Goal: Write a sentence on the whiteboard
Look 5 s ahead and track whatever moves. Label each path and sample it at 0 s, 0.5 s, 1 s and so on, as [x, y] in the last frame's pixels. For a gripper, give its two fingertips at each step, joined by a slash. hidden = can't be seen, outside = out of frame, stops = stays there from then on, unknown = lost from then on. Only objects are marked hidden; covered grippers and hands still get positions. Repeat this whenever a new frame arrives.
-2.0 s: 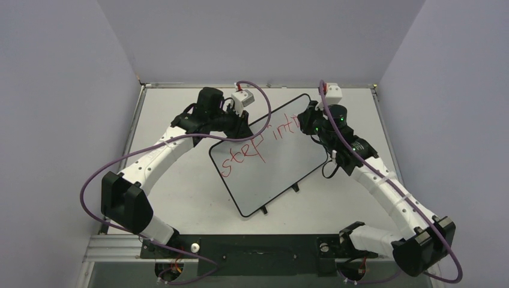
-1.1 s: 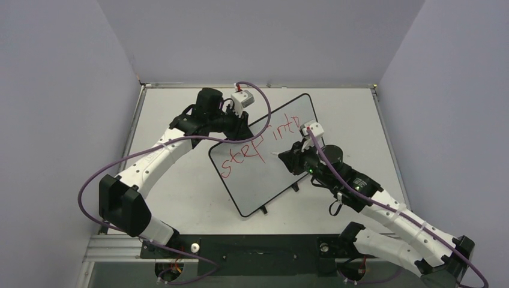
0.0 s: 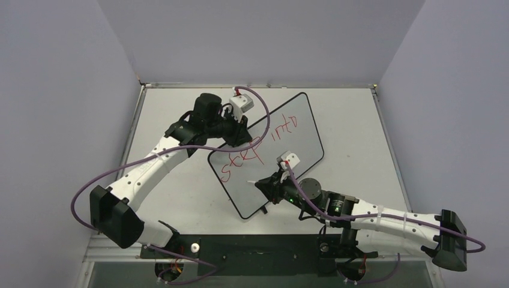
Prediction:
white marker with red ink: [257, 184] [252, 188] [249, 190] [244, 195] [247, 196] [251, 195] [252, 196] [252, 201] [248, 204] [249, 193] [254, 187]
robot's right gripper: [256, 183]/[258, 181] [251, 187]/[253, 185] [248, 189]/[249, 188] [242, 194]/[243, 192] [246, 196]/[247, 195] [253, 193]/[255, 191] [252, 193]/[253, 192] [252, 199]/[254, 198] [247, 204]/[249, 202] [249, 190]/[251, 188] [254, 184]/[256, 182]

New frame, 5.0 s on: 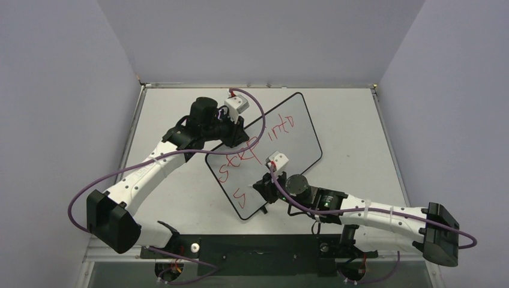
white marker with red ink: [254, 186] [253, 187] [251, 187] [250, 189] [252, 194] [254, 194] [254, 184] [255, 186] [260, 188] [266, 184] [267, 179]
robot's right gripper: [254, 185]/[256, 183] [251, 187]/[253, 185] [251, 187]/[253, 185] [249, 187]/[251, 185] [252, 193]/[254, 191] [255, 193]/[256, 191] [254, 182]/[256, 180] [254, 184]/[256, 182] [259, 189]/[261, 187] [267, 180]/[269, 179] [268, 178]/[270, 177]

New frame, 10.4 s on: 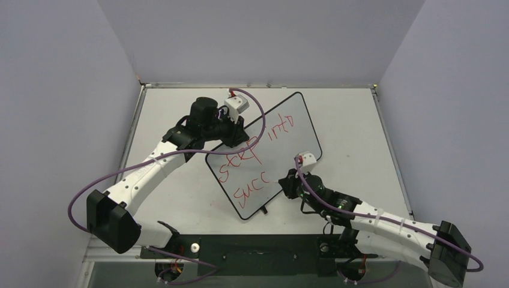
white marker with red ink: [280, 181] [280, 175] [276, 173] [275, 175] [276, 174] [279, 172] [280, 170] [276, 171] [275, 173] [279, 176] [286, 172]
robot's right gripper: [280, 180]/[282, 179] [281, 172]/[283, 171] [276, 172]/[278, 172] [274, 174]/[276, 173] [276, 173]/[278, 172] [281, 169]/[283, 168] [280, 169]/[282, 169] [276, 169]/[278, 169] [272, 171]/[274, 170] [277, 175]/[279, 174] [286, 171]/[289, 171]

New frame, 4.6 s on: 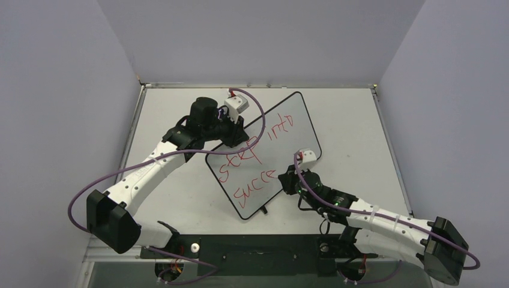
white marker with red ink: [280, 177] [286, 169] [285, 160] [283, 156] [283, 159] [286, 164] [289, 168] [287, 173] [285, 173] [296, 159] [295, 153]
robot's right gripper: [280, 176]/[282, 175] [285, 165]/[288, 164] [287, 157]/[290, 157] [283, 154]/[285, 154] [282, 158]/[284, 158] [286, 166]/[288, 166] [290, 168]/[292, 168] [288, 172]/[290, 171] [286, 170]/[288, 169] [299, 156]/[302, 156] [295, 152]/[297, 152]

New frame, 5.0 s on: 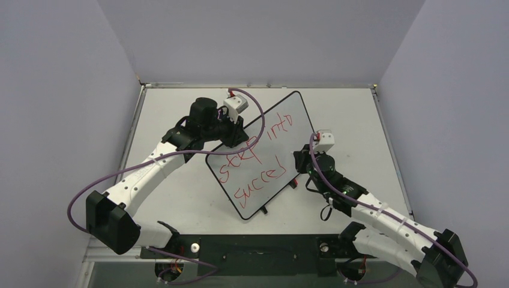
white marker with red ink: [295, 153] [291, 153] [291, 152] [292, 152] [291, 151] [290, 153] [292, 159] [296, 162] [295, 163] [296, 163] [300, 161]
robot's right gripper: [295, 152]/[298, 152] [291, 152]/[294, 152] [291, 152]/[293, 152] [294, 151]/[296, 151] [291, 151]/[293, 151] [289, 152]/[291, 152] [292, 159]/[294, 159] [296, 160]/[298, 160] [296, 162]/[298, 162] [291, 163]/[293, 163] [292, 164]/[294, 164]

